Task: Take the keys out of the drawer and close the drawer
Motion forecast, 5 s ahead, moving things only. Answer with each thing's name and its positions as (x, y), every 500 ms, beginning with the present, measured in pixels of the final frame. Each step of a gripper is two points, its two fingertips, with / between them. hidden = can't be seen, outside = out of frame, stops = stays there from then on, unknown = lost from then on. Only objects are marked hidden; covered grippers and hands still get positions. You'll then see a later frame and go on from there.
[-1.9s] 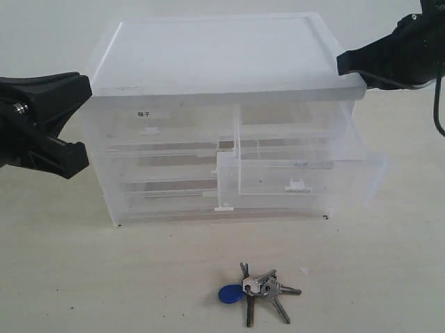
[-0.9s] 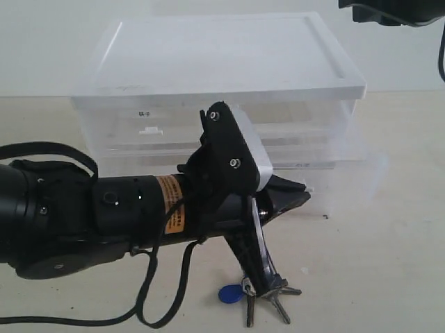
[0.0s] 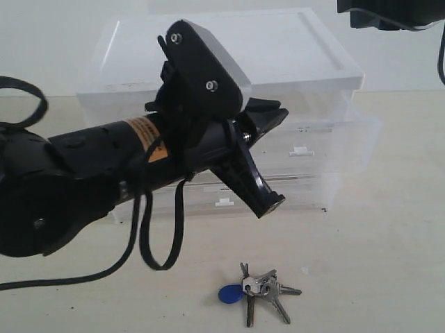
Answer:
small clear plastic drawer: (305, 136) (305, 136) (291, 117) (285, 110) (278, 107) stops
robot's left gripper: (281, 112)/(283, 115) (283, 191)/(285, 194) (251, 122)/(253, 124) (242, 110)/(244, 112) (245, 133)/(247, 135) (225, 122)/(227, 125) (216, 218)/(218, 221) (199, 188)/(200, 190) (168, 108)/(170, 111) outside outside
robot's right gripper: (352, 20)/(352, 20) (352, 21)/(352, 21) (352, 21)/(352, 21) (352, 21)/(352, 21) (351, 24)/(351, 24) (350, 27)/(350, 27) (345, 33)/(345, 33) (345, 32)/(345, 32) outside outside outside

